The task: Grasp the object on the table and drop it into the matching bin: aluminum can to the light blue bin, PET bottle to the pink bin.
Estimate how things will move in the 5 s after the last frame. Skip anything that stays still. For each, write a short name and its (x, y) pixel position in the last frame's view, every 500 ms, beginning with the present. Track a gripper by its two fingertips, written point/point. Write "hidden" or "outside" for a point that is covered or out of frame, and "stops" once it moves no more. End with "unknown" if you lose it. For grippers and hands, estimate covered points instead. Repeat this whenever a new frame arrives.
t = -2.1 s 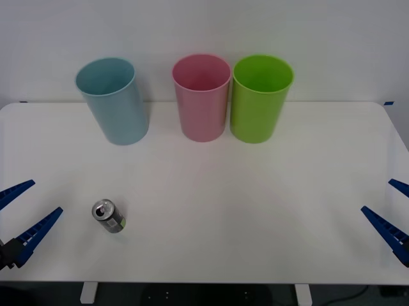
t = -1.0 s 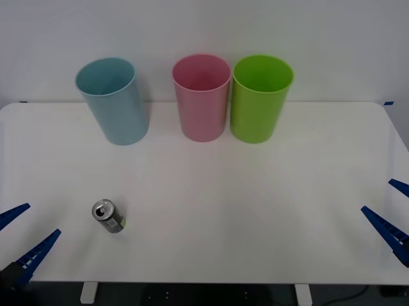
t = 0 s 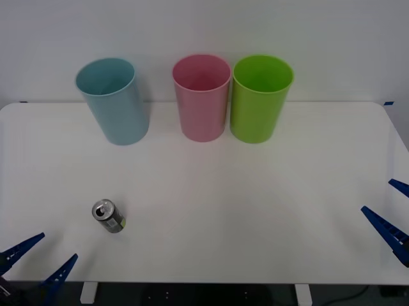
black aluminum can: (109, 216) (109, 216) (109, 216) (109, 216) (109, 216) (109, 216) (109, 216) (107, 213) (100, 200) (94, 170) (80, 130)
robot's left gripper: (72, 255)/(42, 235) (84, 249)/(55, 232) (100, 236)/(72, 218) (115, 228)/(87, 212) (127, 221)/(99, 205) (133, 217)/(105, 201) (125, 212)/(112, 205) (119, 209)/(117, 208) (110, 194)/(108, 193) (111, 163)/(109, 162) (91, 121)/(89, 121)

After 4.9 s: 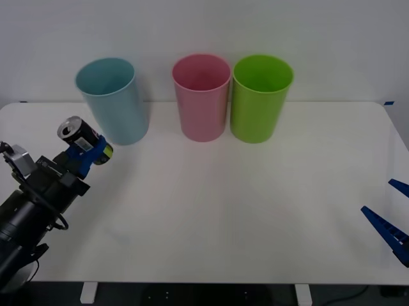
black aluminum can: (85, 140) (66, 100) (53, 66) (65, 53) (79, 43) (88, 35) (89, 34) hidden hidden hidden hidden
robot's left gripper: (98, 132)/(96, 132) (78, 92)/(76, 92) (67, 59)/(65, 59) (77, 49)/(75, 49) (87, 40)/(85, 39) (97, 32)/(94, 32) (99, 33)/(93, 32) (111, 35)/(78, 33) (107, 41)/(75, 40) (100, 61)/(70, 59) (91, 102)/(63, 91)

